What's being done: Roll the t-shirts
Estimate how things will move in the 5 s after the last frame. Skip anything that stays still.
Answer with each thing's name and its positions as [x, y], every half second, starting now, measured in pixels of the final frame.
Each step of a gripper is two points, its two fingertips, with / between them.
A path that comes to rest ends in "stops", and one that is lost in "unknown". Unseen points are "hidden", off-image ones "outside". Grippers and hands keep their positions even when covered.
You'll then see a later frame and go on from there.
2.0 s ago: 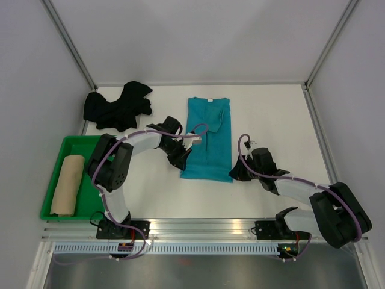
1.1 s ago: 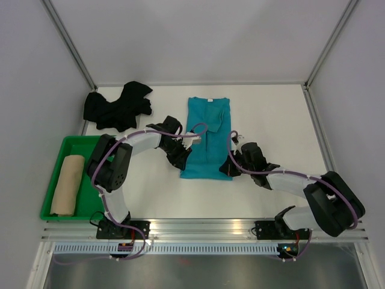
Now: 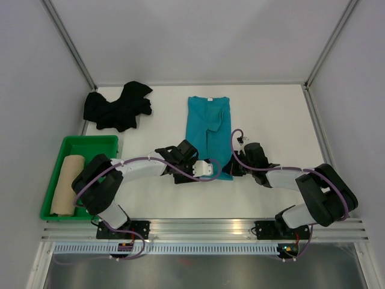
teal t-shirt: [208, 139] [208, 138] [208, 137] [207, 137] [201, 146] [199, 150] [199, 150] [198, 152] [197, 155] stops
robot's left gripper: [185, 170]/[186, 181] [188, 172]/[188, 172] [183, 165]/[183, 165] [182, 169]/[182, 169] [177, 177]/[177, 177] [173, 174]/[174, 185] [175, 179]/[176, 192] [172, 183]/[173, 184] [172, 184]/[172, 185] [173, 182]/[173, 183] [173, 179]/[172, 185]
robot's right gripper: [223, 169]/[223, 169] [221, 167]/[225, 166] [216, 174]/[219, 166] [219, 184]/[221, 174] [218, 184]/[218, 184] [216, 184]/[216, 184] [216, 183]/[216, 183] [214, 184]/[214, 184] [215, 185]/[218, 180] [213, 180]/[219, 174] [213, 184]/[213, 184]

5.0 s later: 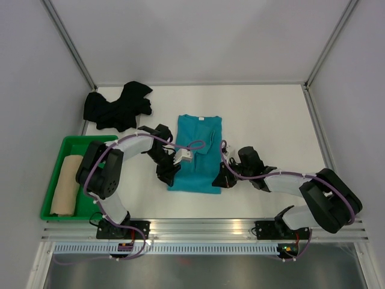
robot's left gripper: [173, 180]/[173, 185] [172, 176]/[172, 177] [173, 176]/[173, 176] [173, 175]/[173, 175] [170, 170]/[171, 171] [181, 169]/[183, 178] [178, 173]/[179, 184] [179, 176]/[179, 176] [174, 180]/[174, 180] [173, 182]/[173, 182] [168, 185]/[168, 186]
robot's right gripper: [212, 184]/[213, 184] [214, 184]/[214, 184] [216, 180]/[218, 180] [214, 168]/[214, 168] [204, 178]/[204, 178] [207, 175]/[207, 175] [208, 175]/[208, 175] [210, 171]/[213, 168] [212, 184]/[216, 173] [214, 190]/[216, 178] [211, 189]/[211, 189]

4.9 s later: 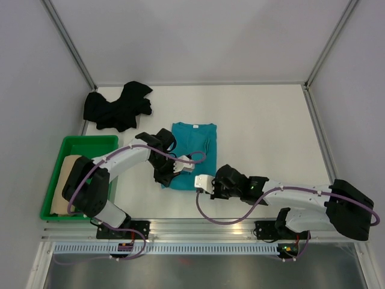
teal t-shirt: [192, 158] [193, 157] [193, 157] [195, 161] [197, 160] [198, 160] [201, 158] [202, 156] [203, 155] [204, 154] [200, 156]
robot's left gripper: [169, 185]/[169, 186] [169, 172]/[170, 184] [171, 180]/[171, 181] [171, 182]/[171, 182] [175, 176]/[175, 178] [175, 174]/[176, 177] [174, 169]/[175, 172] [174, 154]/[177, 163] [177, 175]/[177, 186] [180, 176]/[180, 176] [175, 176]/[175, 176]
robot's right gripper: [212, 189]/[212, 189] [214, 184]/[214, 184] [212, 181]/[212, 181] [212, 187]/[212, 186] [217, 181]/[222, 178] [216, 173]/[216, 173] [220, 174]/[220, 174] [220, 173]/[220, 173] [220, 171]/[220, 171] [220, 171]/[224, 169] [210, 177]/[214, 167]

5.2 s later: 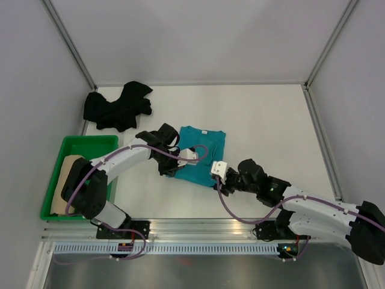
teal t-shirt: [199, 157] [198, 157] [197, 161] [196, 158] [196, 158] [194, 163] [195, 165] [196, 164] [198, 164] [203, 165] [207, 167]
robot's left gripper: [174, 176]/[174, 176] [175, 176]/[175, 176] [171, 174]/[171, 180] [175, 172]/[175, 189] [177, 180]/[177, 181] [170, 182]/[170, 182] [172, 183]/[172, 183] [173, 182]/[173, 182] [171, 176]/[171, 181] [172, 183]/[172, 183] [179, 180]/[179, 180]
robot's right gripper: [210, 187]/[213, 175] [213, 190]/[216, 178] [212, 186]/[212, 186] [215, 179]/[215, 179] [215, 180]/[215, 180] [211, 186]/[211, 186] [213, 190]/[218, 183] [207, 184]/[213, 178] [212, 182]/[212, 182] [215, 188]/[215, 188] [221, 186]/[221, 186]

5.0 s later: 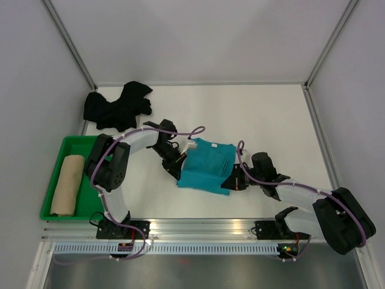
teal t-shirt: [208, 167] [210, 167] [209, 166] [188, 163] [191, 166] [190, 164] [190, 164] [190, 164] [189, 163] stops
robot's left gripper: [179, 179]/[179, 179] [180, 176]/[183, 183] [185, 177]/[185, 177] [171, 182]/[171, 182] [170, 180]/[170, 180] [170, 178]/[170, 178] [170, 178]/[170, 178] [169, 178]/[169, 178] [166, 176]/[167, 177] [159, 161]/[160, 161] [162, 161]/[162, 161]
robot's right gripper: [222, 186]/[222, 186] [223, 186]/[223, 186] [222, 186]/[222, 186] [206, 178]/[206, 178] [212, 184]/[213, 184] [217, 175]/[220, 174] [202, 175]/[202, 175] [197, 170]/[197, 170] [203, 172]/[203, 172] [205, 171]/[205, 171] [193, 176]/[201, 168]

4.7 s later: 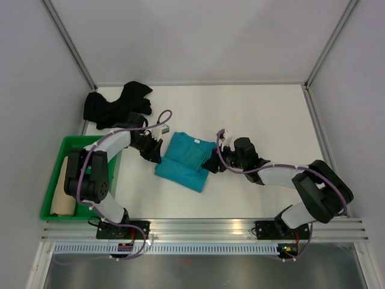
teal t-shirt: [187, 162] [187, 162] [187, 158] [189, 156] [195, 156] [195, 156] [195, 155] [195, 154] [195, 155] [195, 156] [198, 157]
robot's left gripper: [161, 162]/[161, 162] [161, 160]/[162, 161] [157, 155]/[160, 157] [166, 163]/[168, 172] [168, 163]/[169, 171] [171, 165]/[171, 165] [169, 169]/[169, 169] [170, 168]/[170, 168] [170, 171]/[170, 171] [172, 162]/[174, 170] [173, 161]/[174, 175]
robot's right gripper: [202, 166]/[207, 163] [193, 178]/[199, 172] [197, 172]/[197, 172] [201, 171]/[201, 171] [201, 172]/[201, 172] [201, 171]/[206, 168] [204, 170]/[210, 159] [205, 189]/[208, 174] [206, 178]/[206, 178] stops

